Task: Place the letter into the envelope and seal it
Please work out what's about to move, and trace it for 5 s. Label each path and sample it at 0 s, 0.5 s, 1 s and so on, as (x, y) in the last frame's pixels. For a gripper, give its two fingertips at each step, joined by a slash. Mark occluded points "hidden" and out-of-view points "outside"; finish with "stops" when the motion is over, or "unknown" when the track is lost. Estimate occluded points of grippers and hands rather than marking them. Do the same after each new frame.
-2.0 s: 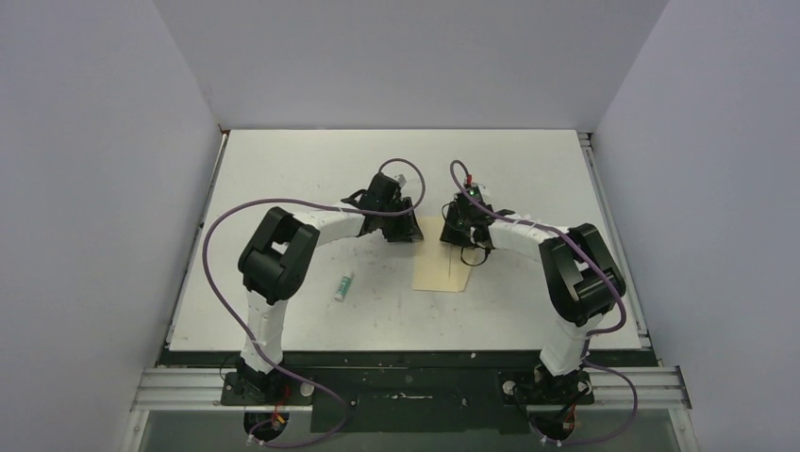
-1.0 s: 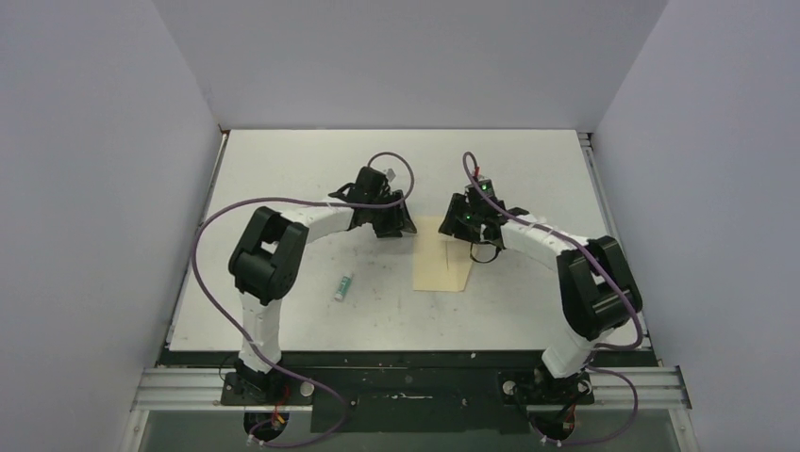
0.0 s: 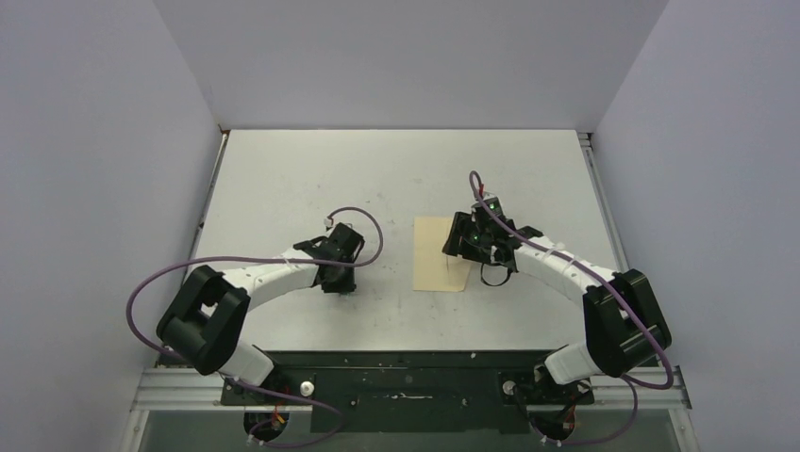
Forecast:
green and white glue stick: hidden hidden hidden hidden hidden hidden (415, 248) (412, 264) (408, 257) (408, 251) (407, 248)
robot's left gripper: (341, 290)/(348, 289) (364, 277)/(369, 278) (397, 260)/(401, 264) (400, 262)/(404, 266) (396, 254)/(407, 263) (406, 260)/(409, 263) (410, 254)/(413, 258) (406, 272)/(408, 275) (403, 267)/(406, 271) (403, 259)/(406, 263) (402, 259)/(406, 262)
robot's right gripper: (445, 250)/(465, 254) (433, 253)/(459, 258) (403, 253)/(426, 255) (403, 250)/(413, 252) (406, 244)/(411, 246) (407, 239)/(411, 241) (417, 234)/(421, 236) (451, 207)/(454, 209) (494, 218)/(502, 220) (514, 242)/(522, 243) (506, 244)/(521, 247)

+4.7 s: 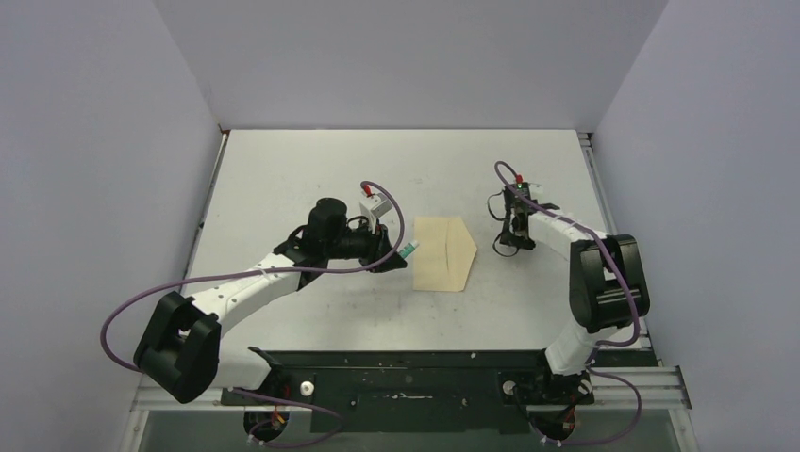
green and white glue stick: (408, 250) (407, 246) (408, 233) hidden (420, 215) (417, 215) (411, 215) (409, 207) (408, 196) (401, 182) (399, 182)
robot's left gripper: (403, 259)/(406, 262) (402, 257)/(406, 261) (405, 244)/(409, 247) (413, 221)/(416, 224) (411, 217)/(417, 221) (400, 210)/(403, 214) (409, 216)/(410, 216) (411, 217)/(411, 217) (410, 201)/(411, 201) (405, 189)/(406, 188) (404, 189)/(405, 188)
robot's right gripper: (511, 244)/(521, 246) (503, 244)/(524, 248) (476, 203)/(505, 211) (399, 202)/(419, 205) (404, 200)/(409, 201) (411, 197)/(415, 196) (399, 206)/(402, 205) (396, 203)/(399, 203) (405, 195)/(428, 192) (395, 209)/(414, 202) (398, 201)/(403, 199)

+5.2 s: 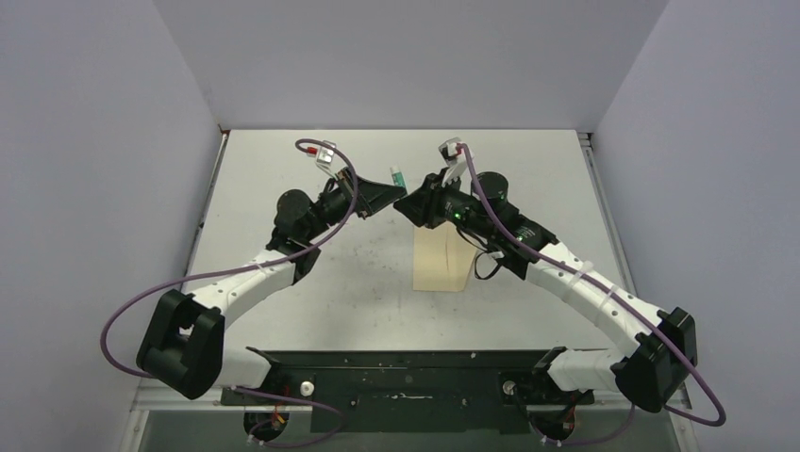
green and white glue stick: (399, 182) (396, 184) (395, 173) (385, 163) (381, 160) stops
robot's left gripper: (403, 189)/(405, 188) (402, 190)/(404, 189) (408, 177)/(408, 178) (398, 162)/(397, 165) (384, 150)/(384, 153) (389, 158)/(389, 159) stops
robot's right gripper: (397, 202)/(403, 199) (393, 207)/(399, 204) (402, 195)/(404, 193) (401, 172)/(399, 174) (408, 170)/(422, 158) (384, 189)/(401, 156) (390, 174)/(396, 164) (391, 168)/(395, 162) (401, 164)/(398, 168) (391, 174)/(409, 151) (391, 181)/(401, 163)

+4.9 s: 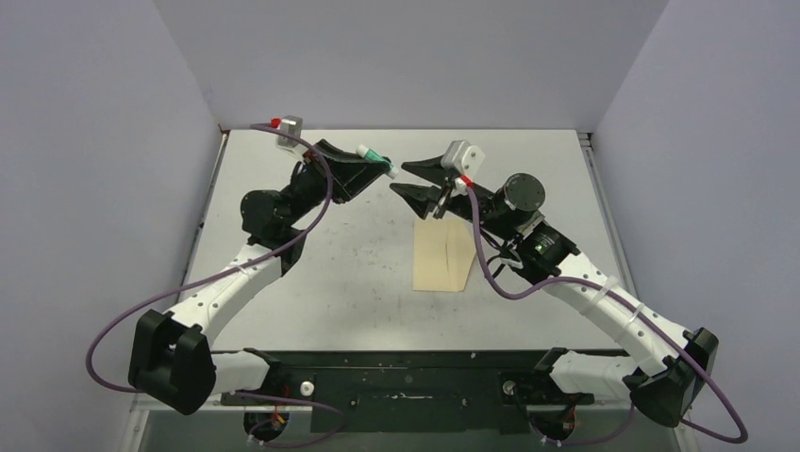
green and white glue stick: (378, 161) (378, 161) (378, 162) (377, 162) (376, 161) (375, 161) (376, 157) (376, 154) (376, 151) (374, 149) (388, 144)
robot's left gripper: (388, 159)/(387, 161) (388, 160)/(387, 163) (388, 161)/(387, 164) (388, 163)/(387, 166) (387, 160)/(387, 164) (387, 157)/(386, 159) (388, 152)/(386, 151) (387, 151)/(385, 149) (387, 150)/(384, 148) (386, 149)/(383, 147) (364, 151)/(352, 142)
robot's right gripper: (391, 182)/(401, 165) (388, 179)/(398, 160) (387, 178)/(393, 168) (393, 175)/(395, 171) (396, 169)/(394, 170) (406, 175)/(431, 148) (388, 173)/(410, 141) (383, 166)/(395, 148) (382, 164)/(396, 143) (382, 159)/(389, 149) (401, 148)/(409, 138)

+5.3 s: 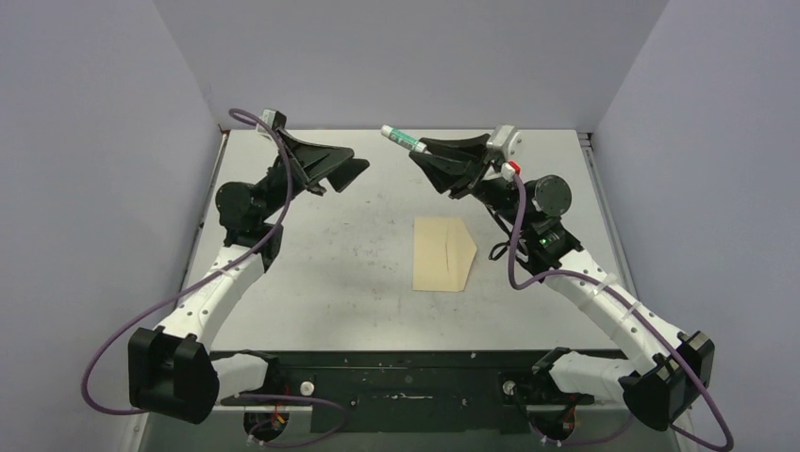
green and white glue stick: (404, 140) (389, 167) (388, 174) (389, 176) (400, 180) (401, 173) (404, 168) (414, 160) hidden hidden hidden
robot's left gripper: (367, 160)/(352, 149) (373, 170)/(361, 156) (381, 175)/(377, 168) (381, 174)/(379, 171) (393, 177)/(391, 173) (393, 167)/(390, 163) (394, 169)/(390, 165) (398, 173)/(386, 160) (391, 190)/(386, 175) (406, 217)/(410, 213) (423, 227)/(425, 225)
robot's right gripper: (413, 149)/(419, 140) (400, 173)/(404, 163) (398, 178)/(401, 168) (400, 181)/(403, 171) (386, 192)/(395, 152) (381, 184)/(387, 160) (383, 178)/(388, 163) (387, 173)/(391, 162) (417, 152)/(424, 148) (440, 230)/(448, 229) (439, 246)/(447, 245)

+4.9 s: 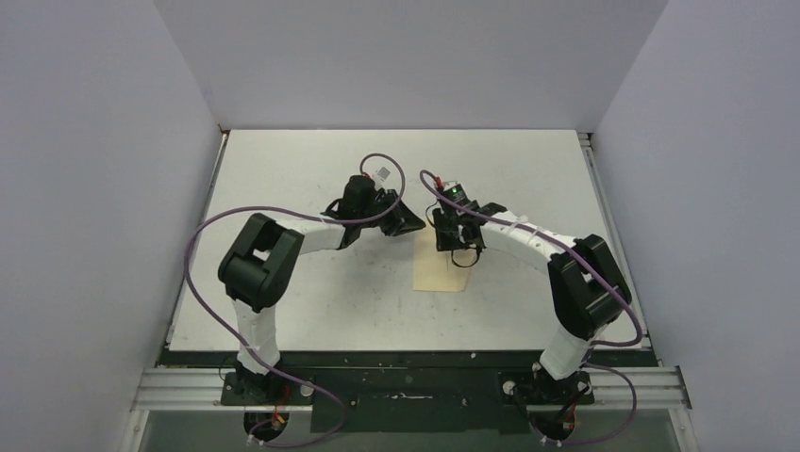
robot's left gripper: (422, 225)/(425, 223) (423, 231)/(424, 230) (426, 234)/(428, 233) (432, 232)/(433, 231) (433, 235)/(434, 234) stops

